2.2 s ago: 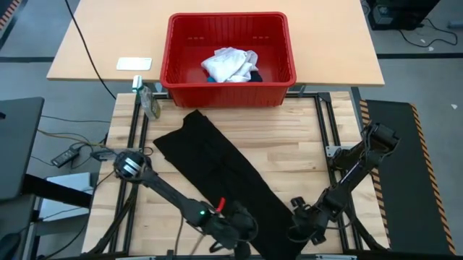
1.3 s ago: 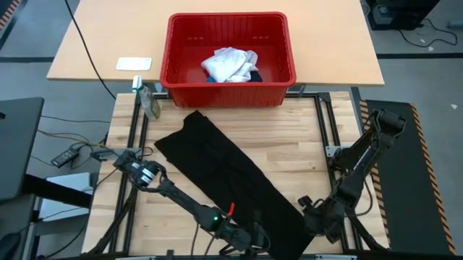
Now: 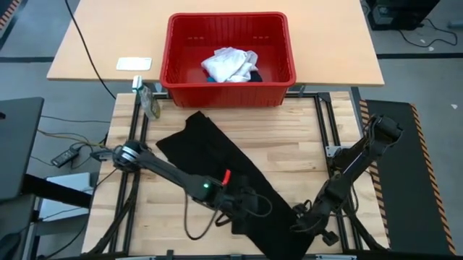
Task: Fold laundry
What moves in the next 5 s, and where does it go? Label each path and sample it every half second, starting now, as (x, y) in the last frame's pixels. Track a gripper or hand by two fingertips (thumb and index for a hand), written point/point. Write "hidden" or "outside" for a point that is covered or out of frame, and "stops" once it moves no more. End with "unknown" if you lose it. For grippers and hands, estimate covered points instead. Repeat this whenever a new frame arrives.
black trousers: (231, 188) (227, 181) (223, 175) (221, 171) (221, 171) (223, 174) (232, 181) (222, 170) (213, 160) stops
robot's left gripper: (256, 201)/(256, 210) (233, 175)/(235, 183) (223, 155)/(225, 163) (222, 153)/(226, 160) (212, 167)/(217, 174) (210, 173)/(215, 179) (185, 167)/(189, 174) (175, 126)/(180, 132) (174, 118)/(179, 124) (175, 121)/(180, 127) (197, 151)/(201, 156)
robot's right gripper: (309, 240)/(308, 240) (272, 209)/(272, 208) (251, 180)/(251, 179) (248, 169)/(248, 164) (275, 205)/(269, 195) (270, 210)/(266, 203) (277, 220)/(276, 220) (226, 157)/(226, 157) (201, 138)/(201, 135) (209, 129)/(211, 121) (214, 145)/(214, 141)

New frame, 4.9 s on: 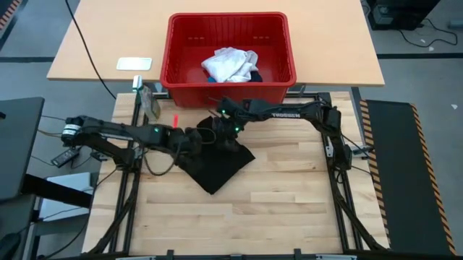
black trousers: (212, 157) (210, 155) (211, 166) (213, 172) (213, 173) (213, 173) (211, 181) (207, 190) stops
robot's left gripper: (196, 150)/(200, 156) (187, 156)/(192, 159) (187, 170)/(192, 172) (188, 181)/(192, 185) (202, 184)/(206, 188) (202, 187)/(206, 191) (200, 195)/(202, 201) (195, 205)/(197, 211) (197, 204)/(198, 211) (198, 206)/(198, 213) (209, 206)/(209, 213)
robot's right gripper: (216, 150)/(216, 145) (209, 125)/(211, 122) (224, 167)/(225, 163) (223, 178)/(222, 173) (208, 145)/(209, 142) (211, 149)/(210, 147) (211, 162)/(211, 159) (207, 147)/(207, 144) (213, 186)/(212, 184) (206, 156)/(206, 154) (215, 166)/(214, 163)

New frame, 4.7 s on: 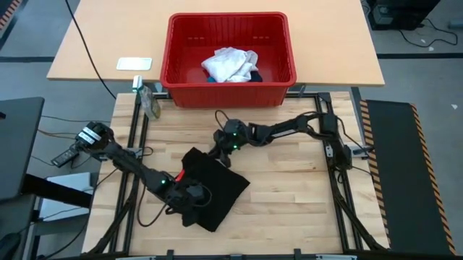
black trousers: (205, 190) (204, 190) (204, 190) (202, 187) (201, 184) (199, 181) (207, 190) (210, 192) (216, 199) (261, 208) (270, 209)
robot's left gripper: (201, 204)/(202, 211) (219, 210)/(219, 218) (235, 211)/(241, 223) (232, 204)/(239, 218) (202, 204)/(212, 214) (208, 205)/(208, 205) (220, 212)/(221, 212) (220, 210)/(220, 210) (223, 210)/(223, 210) (245, 216)/(245, 216) (254, 192)/(255, 193)
robot's right gripper: (207, 159)/(206, 157) (228, 169)/(227, 166) (252, 174)/(251, 171) (269, 176)/(268, 173) (267, 187)/(267, 184) (266, 204)/(265, 201) (261, 198)/(260, 195) (246, 203)/(242, 187) (236, 201)/(235, 200) (265, 205)/(265, 204) (282, 203)/(282, 202)

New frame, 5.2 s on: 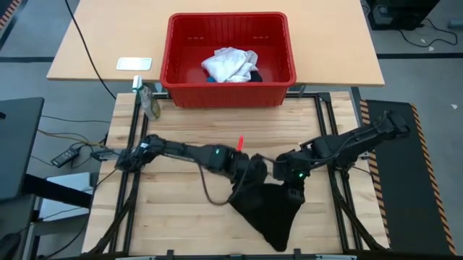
black trousers: (270, 209) (272, 189) (269, 160) (274, 139) (273, 166) (272, 191) (271, 194) (270, 197) (269, 200) (267, 202) (266, 205)
robot's left gripper: (257, 184)/(257, 184) (261, 168)/(261, 168) (261, 137)/(261, 137) (272, 130)/(272, 130) (250, 189)/(250, 190) (250, 206)/(252, 214) (261, 166)/(265, 178) (265, 154)/(267, 164) (263, 159)/(266, 170) (271, 167)/(271, 172) (270, 170)/(270, 170)
robot's right gripper: (285, 199)/(285, 198) (283, 183)/(283, 182) (278, 149)/(278, 149) (290, 133)/(291, 133) (276, 192)/(276, 192) (283, 230)/(283, 224) (287, 208)/(290, 201) (289, 183)/(293, 176) (291, 181)/(298, 171) (294, 181)/(299, 175) (294, 185)/(295, 184)

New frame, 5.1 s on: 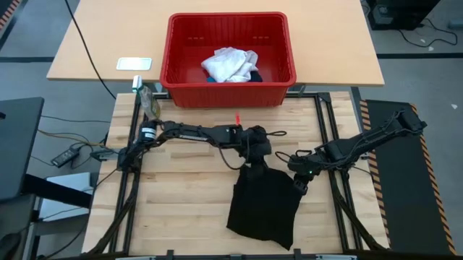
black trousers: (265, 205) (264, 208) (262, 211) (260, 210) (260, 208) (260, 208) (263, 199) (273, 172) (279, 159) (280, 158) (283, 158)
robot's left gripper: (268, 170)/(268, 170) (257, 198)/(257, 198) (249, 222)/(249, 222) (249, 178)/(249, 178) (245, 167)/(248, 171) (246, 195)/(247, 200) (248, 189)/(249, 195) (261, 143)/(263, 147) (264, 167)/(263, 172) (258, 164)/(257, 168) (261, 163)/(262, 168)
robot's right gripper: (292, 186)/(293, 185) (288, 203)/(288, 203) (289, 231)/(289, 230) (283, 194)/(283, 194) (279, 185)/(282, 178) (272, 202)/(270, 193) (279, 196)/(279, 188) (295, 161)/(298, 154) (281, 172)/(284, 166) (292, 187)/(294, 182) (303, 187)/(306, 182)

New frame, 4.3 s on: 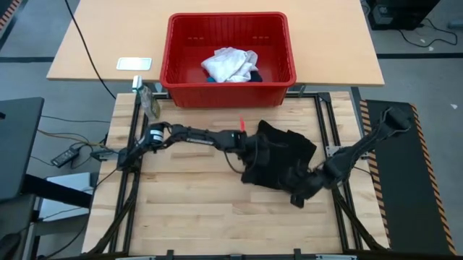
black trousers: (279, 157) (282, 158) (285, 159) (286, 159) (286, 159) (286, 159) (286, 159) (285, 157) (285, 153) (284, 150) (285, 140)
white garment: (230, 66) (230, 66) (230, 66) (230, 66) (230, 66) (231, 66) (232, 61) (232, 65) (226, 91) (221, 117) (229, 154)
human hand: outside outside outside outside (223, 226)/(205, 196) (222, 221)/(210, 194) (216, 219)/(206, 194) (211, 220)/(201, 193) outside outside outside
robot's left gripper: (262, 169)/(261, 174) (259, 168)/(258, 173) (262, 134)/(264, 139) (234, 76)/(239, 80) (222, 52)/(231, 58) (229, 66)/(236, 73) (227, 67)/(228, 68) (220, 28)/(221, 29) (195, 4)/(196, 5) (209, 70)/(209, 71) (233, 141)/(234, 142)
robot's right gripper: (284, 190)/(285, 184) (299, 187)/(302, 182) (293, 179)/(295, 173) (272, 145)/(274, 139) (268, 102)/(272, 99) (259, 100)/(264, 97) (254, 96)/(258, 93) (261, 108)/(264, 105) (266, 142)/(268, 140) (280, 156)/(281, 153) (280, 131)/(282, 130)

